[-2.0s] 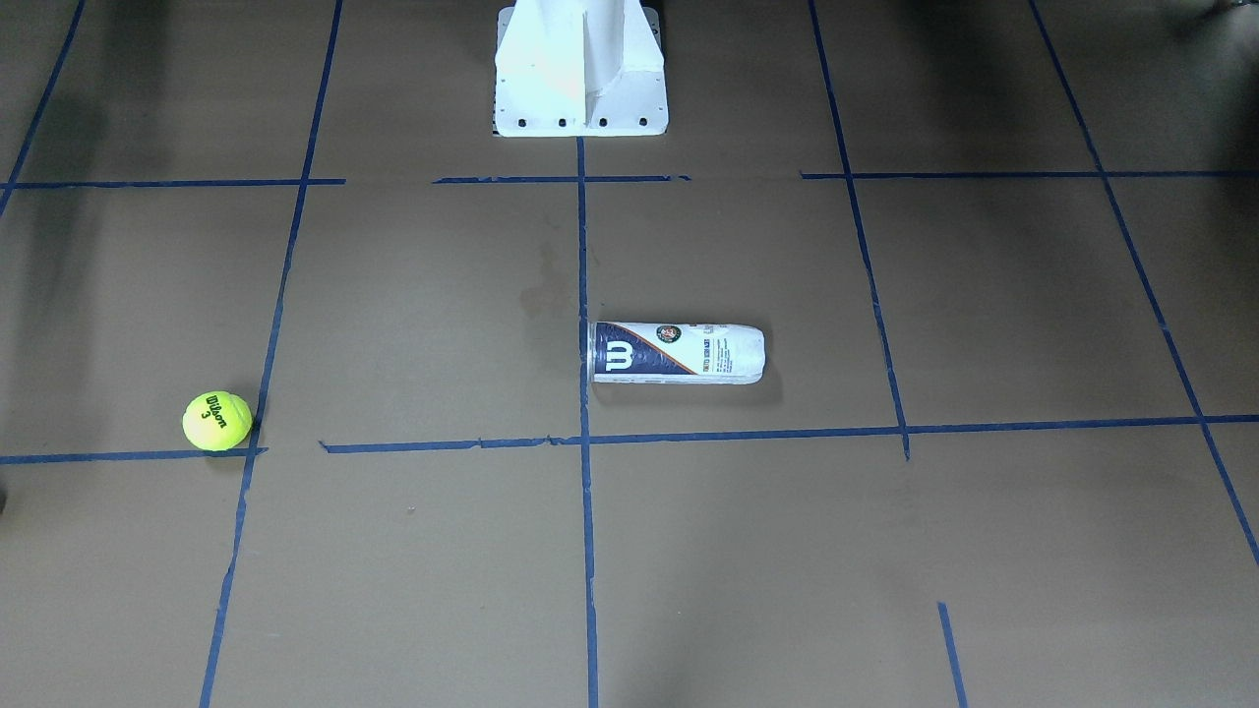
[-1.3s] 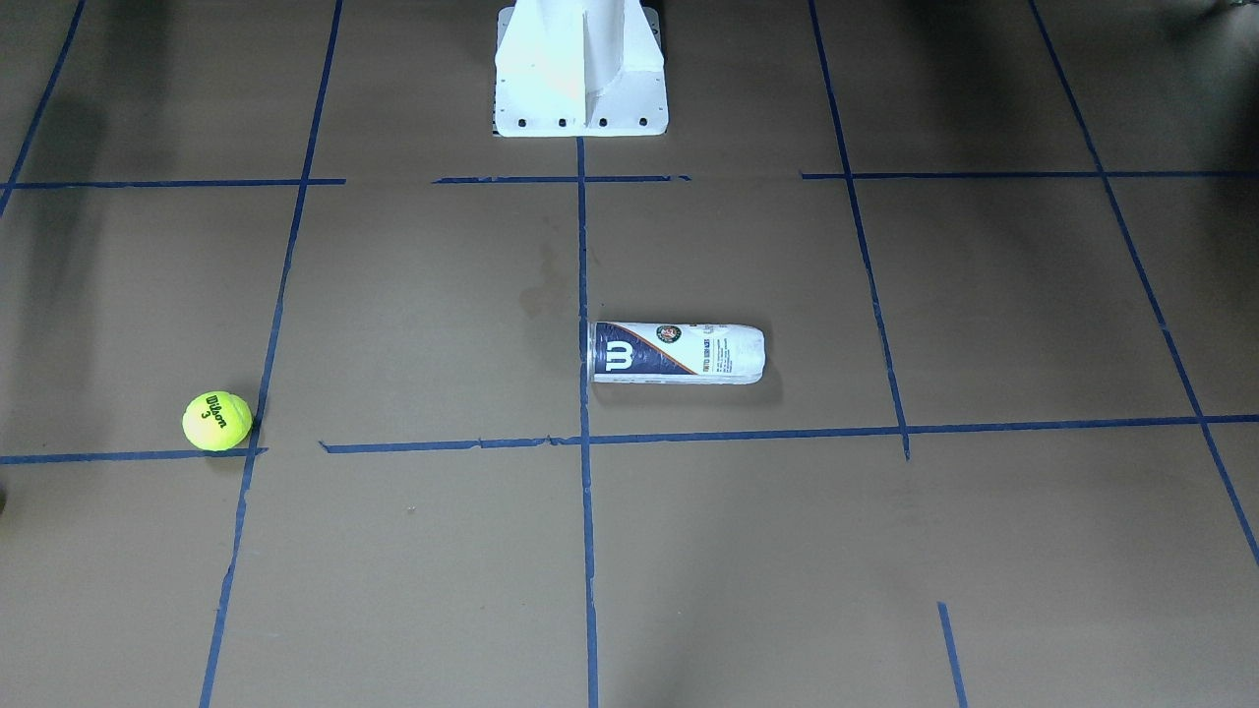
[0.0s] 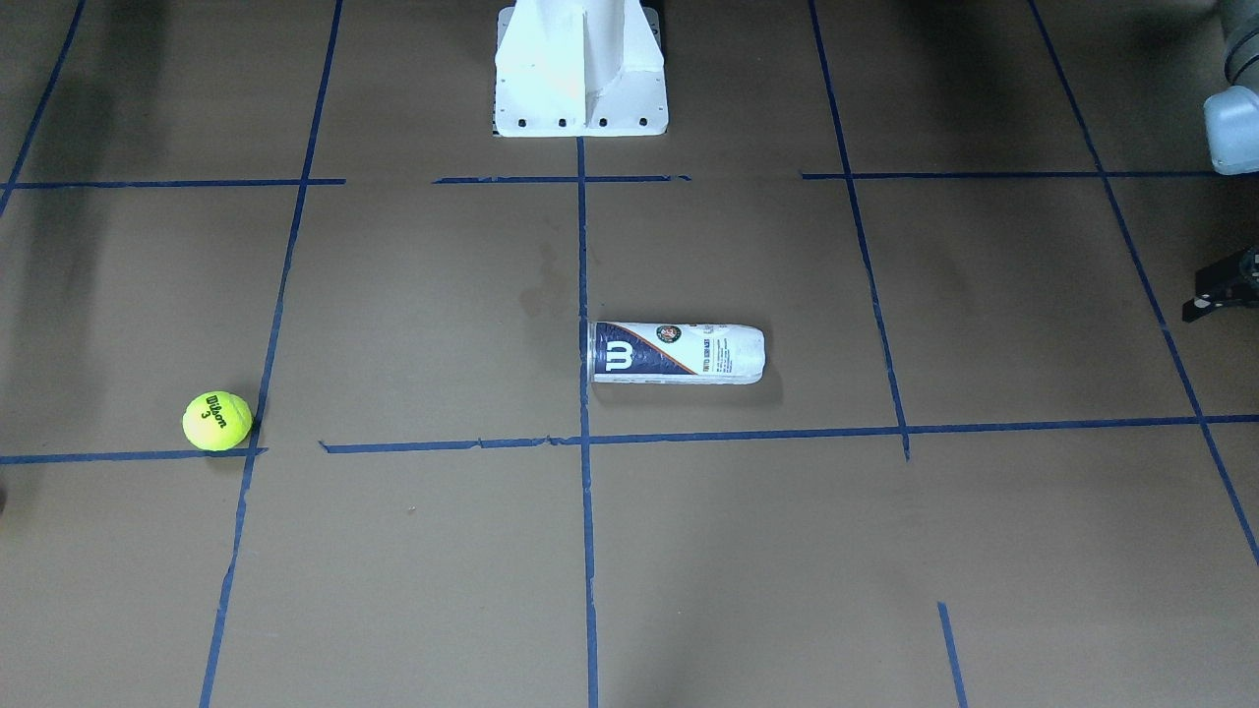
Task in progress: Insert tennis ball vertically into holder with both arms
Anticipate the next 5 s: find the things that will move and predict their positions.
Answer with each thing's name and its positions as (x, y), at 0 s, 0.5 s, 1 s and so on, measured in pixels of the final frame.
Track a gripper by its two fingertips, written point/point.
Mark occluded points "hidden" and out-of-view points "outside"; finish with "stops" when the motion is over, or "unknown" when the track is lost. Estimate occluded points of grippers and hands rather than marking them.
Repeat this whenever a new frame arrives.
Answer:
robot's left gripper: outside/(1193, 316) (1226, 376)/(1146, 334) (1097, 392)/(1031, 337) (939, 408)/(884, 348) (850, 410)/(801, 349) (782, 386)/(745, 327) (690, 357)/(667, 300) (656, 375)/(644, 315) (638, 366)/(628, 308) (628, 361)/(617, 305) (618, 376)/(607, 321)

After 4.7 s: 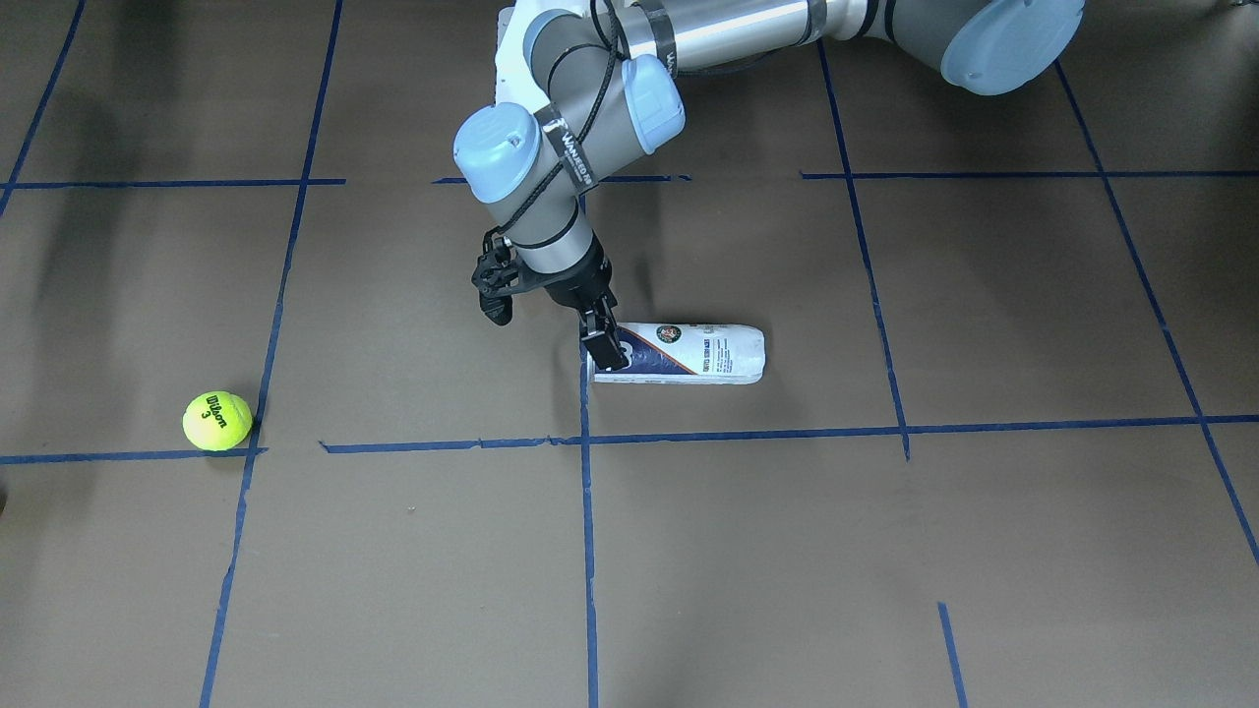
clear Wilson tennis ball can: (677, 354) (677, 354) (678, 354) (674, 354) (660, 355) (646, 356) (618, 332) (590, 307) (562, 282) (559, 283) (569, 284)
robot's left gripper: (623, 368)/(612, 312) (618, 379)/(608, 323) (618, 380)/(609, 326) (618, 381)/(612, 341) (619, 388)/(612, 347) (597, 372)/(581, 327) (577, 328)/(551, 279) (551, 276)/(529, 225) (551, 276)/(532, 226) (552, 283)/(534, 233) (564, 284)/(542, 232)
robot's right gripper: outside outside outside outside outside outside outside outside outside outside (45, 356)/outside

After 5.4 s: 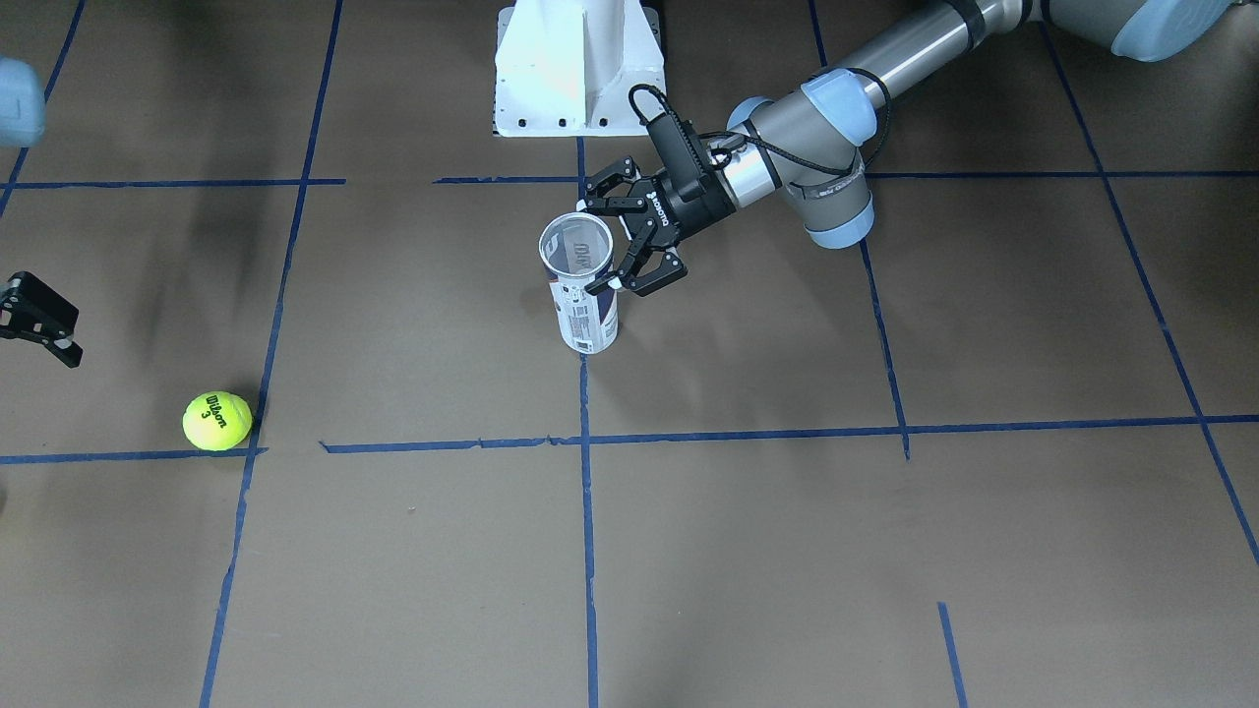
yellow tennis ball: (218, 421) (218, 421) (218, 421) (218, 421) (218, 421) (218, 422) (218, 422) (242, 404) (322, 342) (401, 280) (472, 245)
robot's right gripper: (75, 365)/outside (130, 387)/(37, 402) (163, 391)/(72, 404) (183, 395)/(93, 407) (223, 399)/(138, 412) (247, 410)/(166, 423) (261, 415)/(185, 427) (250, 421)/(193, 431) (278, 362)/(216, 374) (439, 284)/(377, 289) (571, 219)/(510, 224)

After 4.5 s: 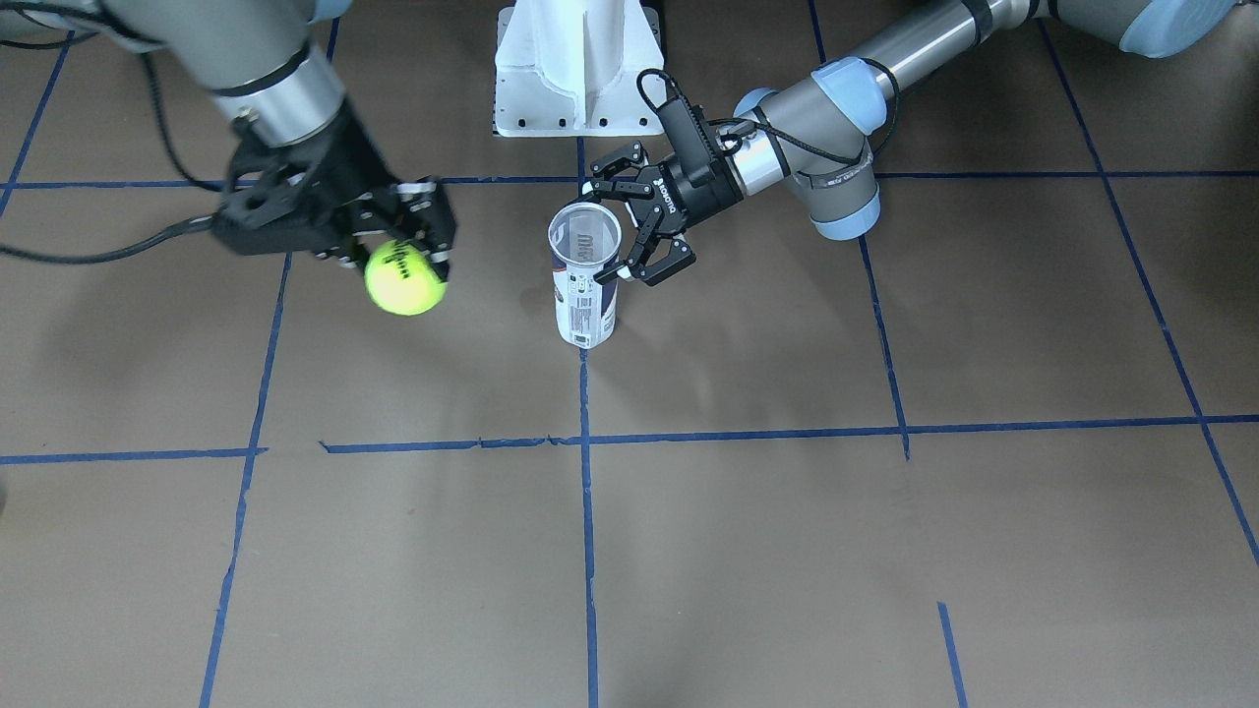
yellow tennis ball: (405, 277) (475, 243) (544, 209) (573, 236) (580, 297) (582, 319) stops
robot's right gripper: (446, 281)/(385, 286) (574, 217)/(513, 222) (606, 201)/(545, 206) (620, 199)/(537, 205) (588, 210)/(503, 213) (377, 301)/(286, 304) (79, 414)/outside outside outside outside outside

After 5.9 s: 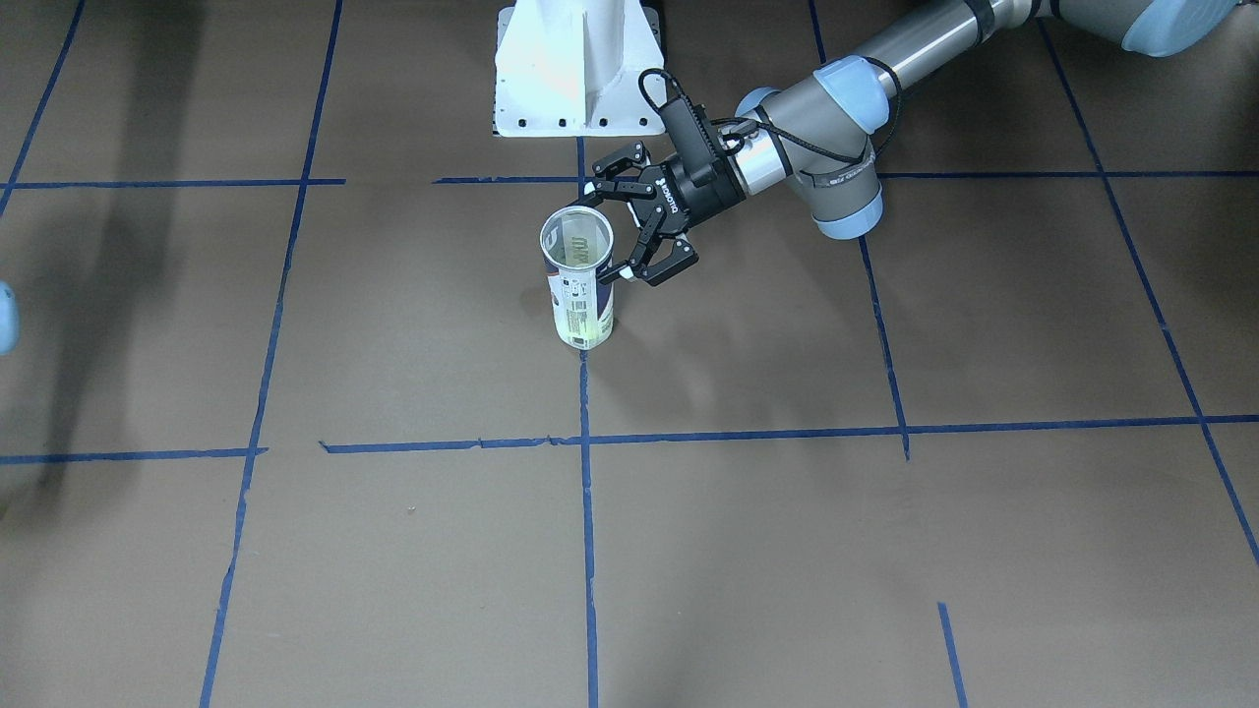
yellow tennis ball: hidden hidden (330, 397) (383, 360) (462, 303) (542, 247) (575, 253) (585, 286) stops
robot's left gripper: (596, 281)/(569, 220) (596, 281)/(569, 220) (597, 282)/(570, 221) (597, 283)/(570, 221) (597, 282)/(570, 221) (597, 282)/(570, 220) (597, 282)/(570, 219) (613, 292)/(581, 225) (683, 289)/(646, 223) (767, 278)/(724, 215) (975, 369)/(898, 314)
robot's right gripper: outside (14, 543)/outside (259, 479)/(200, 474) (527, 320)/(469, 311) (621, 249)/(564, 244) (611, 249)/(555, 242) (614, 245)/(536, 235) (548, 259)/(472, 249) (397, 317)/(317, 308) (293, 347)/(209, 341) (144, 379)/(46, 388)

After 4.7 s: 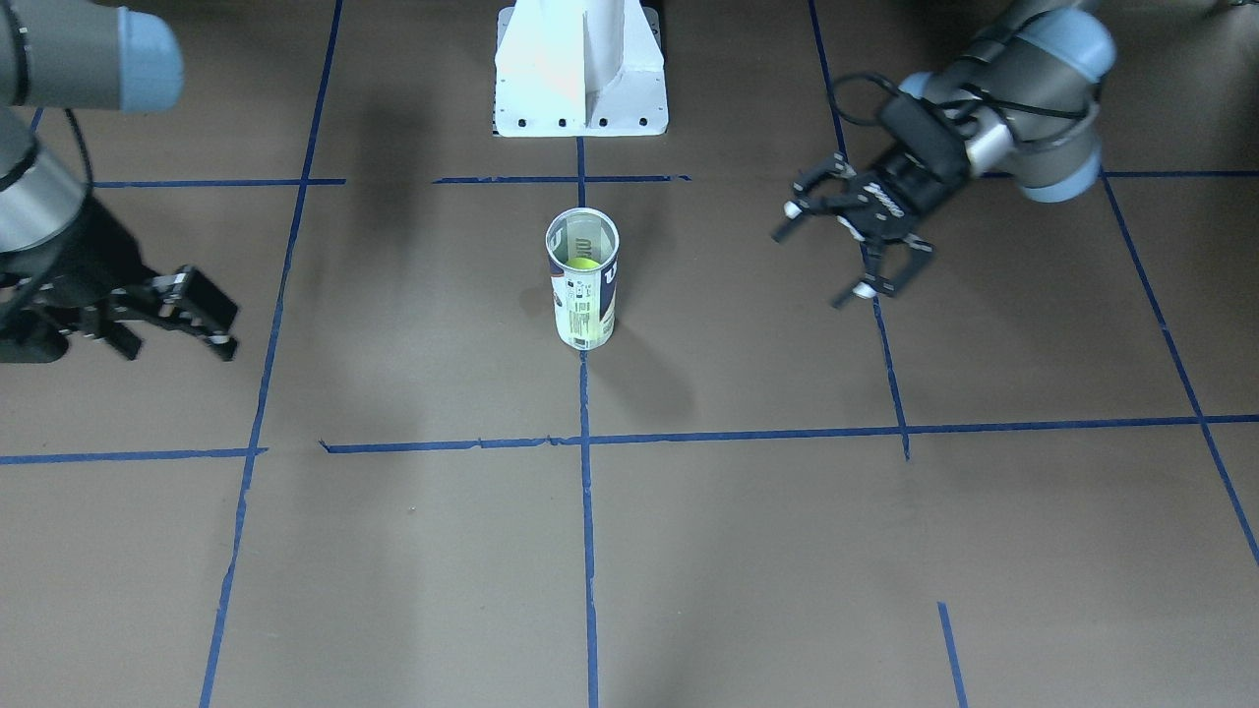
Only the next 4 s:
robot's left gripper: (837, 310)/(783, 249) (1067, 396)/(979, 348) outside/(1192, 366) outside outside outside outside outside outside
robot's right gripper: (235, 358)/(146, 357) (90, 399)/outside outside outside outside outside outside outside outside

